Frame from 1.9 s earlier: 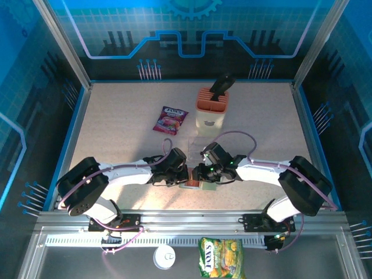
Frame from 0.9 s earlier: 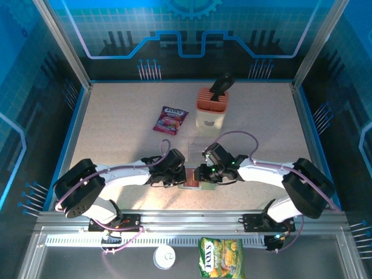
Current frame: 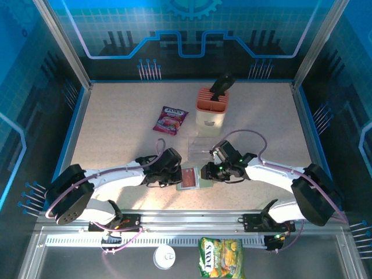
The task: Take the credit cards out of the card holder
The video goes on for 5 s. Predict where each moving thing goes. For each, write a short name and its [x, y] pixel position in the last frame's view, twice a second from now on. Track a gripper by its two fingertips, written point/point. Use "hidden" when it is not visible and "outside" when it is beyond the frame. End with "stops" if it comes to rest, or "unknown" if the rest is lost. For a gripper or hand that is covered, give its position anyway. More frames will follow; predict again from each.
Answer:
robot's right gripper: [202, 176]/[208, 177] [197, 174]/[203, 175] [195, 173]/[201, 174] [193, 173]/[198, 174] [191, 174]/[197, 175] [190, 176]/[194, 177] [192, 176]/[196, 177] stops

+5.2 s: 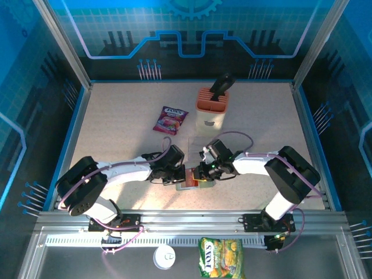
red VIP card: [191, 177] [191, 177] [195, 175] [199, 172] [202, 164] [204, 153] [201, 147] [201, 147] [201, 150] stops
robot's left gripper: [183, 180]/[183, 180] [183, 180]/[183, 180] [183, 179]/[183, 179] [183, 177]/[183, 177] [183, 172]/[183, 172] [179, 170]/[180, 169] [175, 171]/[176, 170] [174, 170]/[175, 170] stops
robot's right gripper: [194, 178]/[197, 179] [195, 178]/[195, 178] [199, 175]/[200, 175] [203, 172]/[203, 172] [205, 161]/[205, 161] [207, 153]/[207, 153] [204, 146]/[204, 146] [203, 145]/[203, 145] [203, 149]/[203, 149] stops

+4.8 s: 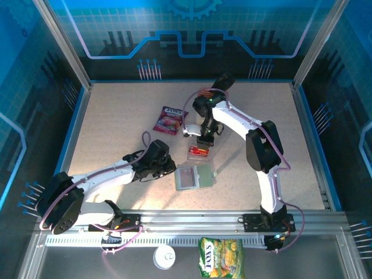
robot's left gripper: [172, 168]/[174, 168] [172, 168]/[173, 168] [173, 168]/[174, 168] [174, 168]/[175, 168] [174, 168]/[175, 168] [175, 169]/[175, 169] [176, 173]/[176, 173] [176, 174]/[176, 174] [176, 173]/[176, 173] [178, 175]/[178, 175] [176, 177]/[176, 177]
robot's right gripper: [201, 150]/[201, 149] [201, 144]/[201, 142] [198, 142]/[200, 141] [200, 145]/[200, 145] [200, 148]/[200, 148] [199, 149]/[200, 148] [195, 151]/[197, 150] [192, 168]/[195, 167] [190, 176]/[195, 175] [187, 176]/[193, 176] [186, 179]/[191, 179]

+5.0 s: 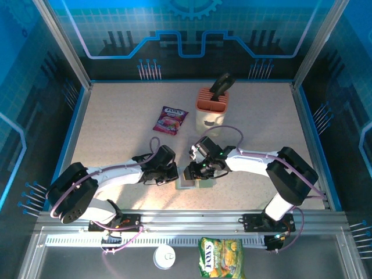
robot's left gripper: [176, 177]/[176, 177] [175, 179]/[175, 179] [175, 178]/[175, 178] [175, 178]/[175, 178] [174, 179]/[174, 179] [174, 178]/[174, 178] [178, 174]/[178, 174] [183, 174]/[185, 174] [186, 175]/[187, 175] [192, 172]/[195, 171] [203, 171]/[209, 168]
robot's right gripper: [186, 179]/[191, 179] [184, 177]/[189, 177] [186, 178]/[191, 178] [187, 178]/[193, 177] [188, 178]/[194, 177] [190, 177]/[195, 177] [192, 178]/[197, 178] [192, 179]/[197, 178] [193, 177]/[198, 177] [200, 168]/[205, 168] [211, 166]/[217, 166]

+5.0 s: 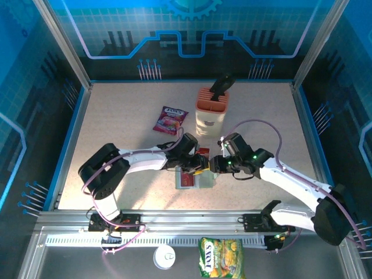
robot's left gripper: [203, 171]/[208, 168] [202, 170]/[207, 168] [186, 170]/[189, 169] [182, 174]/[182, 174] [180, 178]/[180, 178] [180, 178]/[180, 178] [182, 177]/[182, 177] [182, 178]/[182, 178] stops
robot's right gripper: [211, 166]/[217, 166] [209, 169]/[214, 169] [200, 173]/[205, 173] [192, 175]/[196, 176] [190, 175]/[193, 176] [190, 176]/[193, 177] [190, 177]/[193, 177] [189, 176]/[193, 177] [193, 177]/[197, 177] [190, 175]/[194, 175] [189, 176]/[192, 177]

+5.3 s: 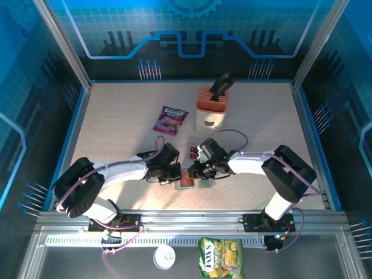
red VIP card: [187, 177] [187, 177] [189, 177] [189, 177] [189, 177] [189, 177] [189, 177] [189, 177] [190, 177] [195, 176] [199, 172]
robot's right gripper: [189, 177]/[191, 177] [188, 176]/[192, 177] [190, 177]/[194, 177] [192, 176]/[196, 177] [192, 175]/[196, 176] [194, 175]/[198, 176] [194, 176]/[197, 177] [193, 177]/[195, 178] [194, 176]/[195, 177] [199, 176]/[199, 176] [202, 171]/[202, 171]

